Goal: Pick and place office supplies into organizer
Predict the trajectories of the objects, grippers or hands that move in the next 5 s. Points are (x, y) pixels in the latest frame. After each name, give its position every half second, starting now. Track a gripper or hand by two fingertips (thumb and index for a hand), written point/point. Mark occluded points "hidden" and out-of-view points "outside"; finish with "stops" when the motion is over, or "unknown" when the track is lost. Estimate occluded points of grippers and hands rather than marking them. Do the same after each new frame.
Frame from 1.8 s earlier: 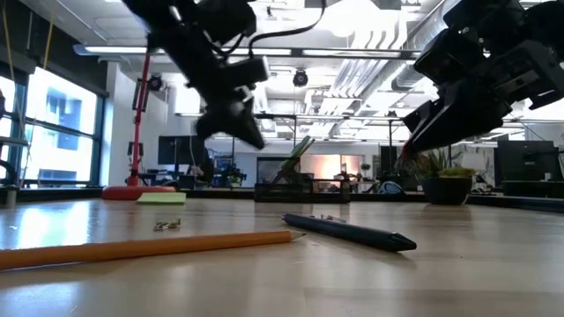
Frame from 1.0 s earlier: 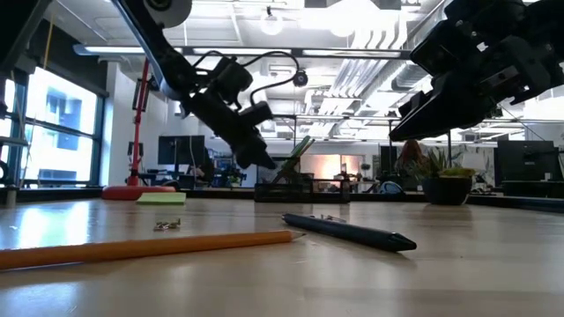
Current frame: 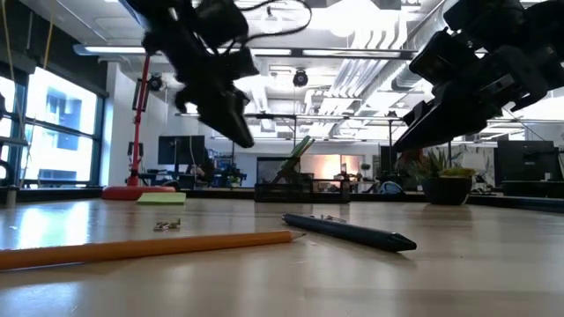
pale metal binder clip: (167, 225) (167, 225) (167, 225) (167, 225) (167, 225) (165, 228) (167, 228) (167, 228) (168, 228) (172, 228) (264, 235)
robot's left gripper: (251, 147)/(246, 148) (183, 157)/(166, 157) (172, 203)/(150, 210) (188, 213)/(152, 226) (159, 236)/(139, 241) (136, 231)/(136, 231) (150, 193)/(148, 193) (181, 204)/(153, 205) (184, 235)/(151, 240) (169, 242)/(155, 246) (179, 239)/(175, 240)
robot's right gripper: (401, 146)/(396, 149) (398, 142)/(393, 146) (393, 138)/(389, 142) (396, 148)/(392, 151) (396, 147)/(391, 150) (396, 148)/(392, 151) (378, 128)/(374, 131) (366, 161)/(360, 165) (367, 165)/(361, 168) stops

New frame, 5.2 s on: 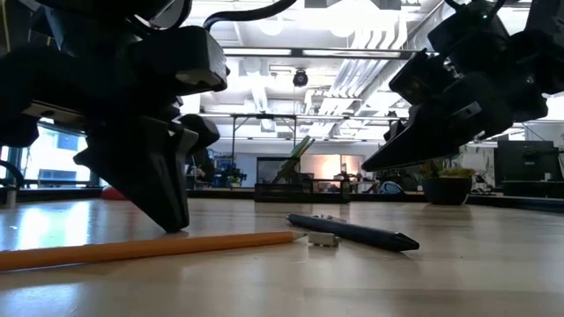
small binder clip: (332, 219) (332, 219) (332, 219) (332, 219) (332, 219) (311, 184) (289, 148) (279, 137) hidden hidden hidden
robot's left gripper: (187, 235)/(183, 237) (215, 208)/(214, 210) (223, 166)/(221, 165) (235, 115)/(234, 112) (233, 122)/(232, 120) (233, 121)/(232, 119) (233, 121)/(232, 119) (227, 138)/(226, 137) (226, 140)/(225, 138) (225, 142)/(224, 140) (223, 147)/(222, 145)
robot's right gripper: (369, 166)/(365, 169) (346, 206)/(340, 204) (331, 207)/(322, 205) (320, 227)/(315, 224) (329, 239)/(326, 236) (316, 195)/(314, 194) (274, 135)/(275, 135) (274, 155)/(276, 155) (275, 162)/(279, 162) (288, 158)/(288, 162) (316, 166)/(310, 173)

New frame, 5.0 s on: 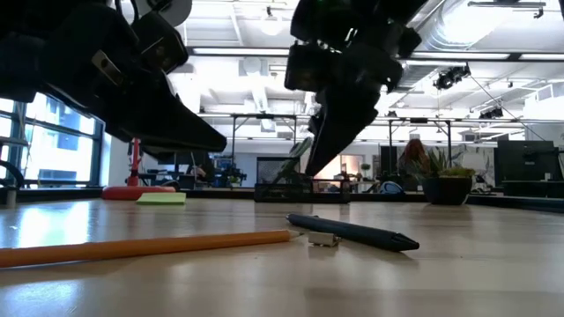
black pen: (354, 232) (354, 232) (354, 232) (368, 230) (368, 227) (364, 225) (316, 183) (273, 124) (279, 117) (277, 125) (271, 151)
robot's left gripper: (223, 147)/(222, 145) (214, 164)/(213, 162) (207, 174)/(205, 173) (208, 173)/(206, 171) (201, 172)/(199, 171) (200, 173)/(199, 171) (199, 174)/(198, 173) (197, 179)/(195, 177) (199, 178)/(198, 177) (198, 179)/(197, 177) (190, 176)/(188, 174)
robot's right gripper: (316, 166)/(310, 173) (309, 164)/(318, 177) (304, 188)/(319, 196) (330, 230)/(345, 228) (332, 231)/(339, 227) (339, 234)/(342, 232) (310, 189)/(311, 188) (266, 121)/(266, 121) (276, 110)/(276, 111) (274, 118)/(274, 118) (273, 129)/(277, 131)

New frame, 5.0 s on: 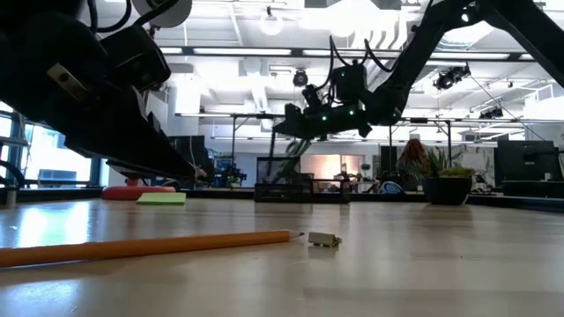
pale metal binder clip: (323, 240) (323, 240) (323, 240) (323, 240) (323, 240) (323, 240) (323, 240) (323, 240) (323, 240) (328, 241) (340, 243)
black pen: (271, 151) (278, 173) stops
orange pencil: (142, 247) (142, 247) (142, 247) (142, 247) (142, 247) (142, 247) (144, 241) (145, 239) (145, 239) (184, 219) (276, 174)
robot's left gripper: (190, 176)/(188, 174) (186, 181)/(185, 179) (168, 179)/(165, 178) (59, 180)/(50, 179) (11, 106)/outside (13, 204)/(4, 200) (19, 260)/outside (75, 195)/(47, 191) (69, 241)/(36, 249) (89, 253)/(87, 254) (211, 160)/(210, 161)
robot's right gripper: (273, 129)/(277, 131) (274, 122)/(280, 125) (324, 129)/(323, 133) (339, 122)/(335, 125) (382, 140)/(376, 138) (426, 192)/(419, 187) (418, 189)/(411, 184) (419, 188)/(412, 184) (419, 187)/(412, 182) (403, 177)/(395, 175) (377, 161)/(369, 171)

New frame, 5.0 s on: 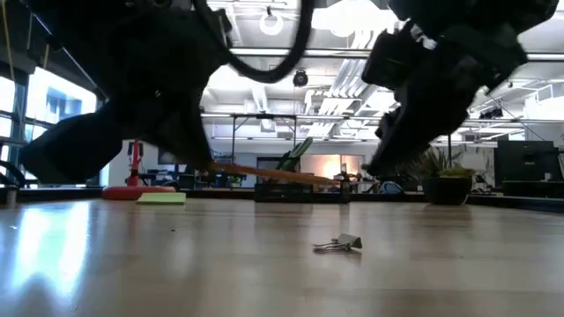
orange pencil: (273, 174) (312, 166) (349, 145) (374, 134) (368, 141) (338, 124) (310, 85) (280, 86) (263, 112) (257, 126) (258, 153)
human hand: outside outside outside outside outside outside outside outside outside (286, 62)/(247, 4) (332, 86)/(276, 9)
robot's left gripper: (206, 165)/(205, 166) (258, 133)/(257, 133) (294, 115)/(294, 115) (314, 105)/(314, 105) (323, 102)/(323, 102) (311, 87)/(307, 104) (254, 125)/(255, 142) (259, 122)/(260, 124) (240, 113)/(239, 108) (235, 119)/(234, 114) (235, 119)/(234, 113)
robot's right gripper: (382, 166)/(374, 174) (314, 100)/(311, 116) (318, 122)/(316, 139) (328, 110)/(322, 132) (327, 131)/(326, 132) (313, 145)/(313, 145) (293, 75)/(293, 75) (269, 65)/(269, 66) (249, 101)/(250, 101) (244, 121)/(245, 122) (244, 130)/(244, 130)

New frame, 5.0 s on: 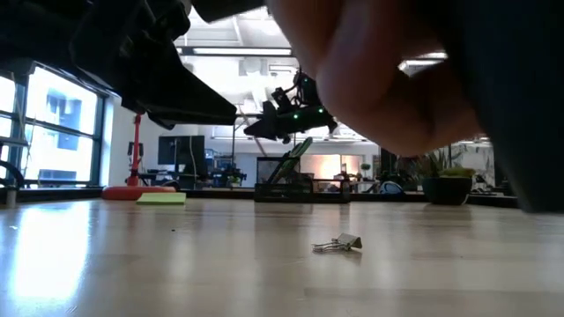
black pen: (278, 173) (278, 173) (278, 173) (278, 173) (278, 173) (278, 173) (279, 173) (281, 173) (290, 173) stops
orange pencil: (258, 155) (259, 157) (259, 158) (259, 159) (260, 159) (262, 157) (269, 152) (273, 145) (263, 135) (271, 139) (280, 139)
black mesh desk organizer: (300, 183) (300, 183) (300, 183) (300, 183) (300, 183) (300, 183) (300, 183) (303, 183) (313, 183) stops
human hand: (335, 88)/(278, 9) (372, 64)/(318, 11) (401, 44)/(351, 13) outside outside outside outside outside outside outside outside
robot's left gripper: (235, 119)/(234, 113) (234, 120)/(233, 115) (235, 119)/(234, 114) (237, 114)/(236, 108) (237, 114)/(235, 108) (236, 117)/(234, 111) (234, 120)/(232, 114) (232, 121)/(230, 114) (231, 123)/(228, 116) (215, 125)/(212, 119) (215, 124)/(213, 116)
robot's right gripper: (244, 131)/(245, 132) (245, 134)/(246, 136) (248, 126)/(252, 128) (246, 121)/(252, 123) (238, 130)/(245, 132) (242, 133)/(243, 133) (246, 124)/(246, 124) (255, 131)/(255, 132) (245, 117)/(245, 117) (252, 123)/(252, 123) (255, 119)/(255, 119)

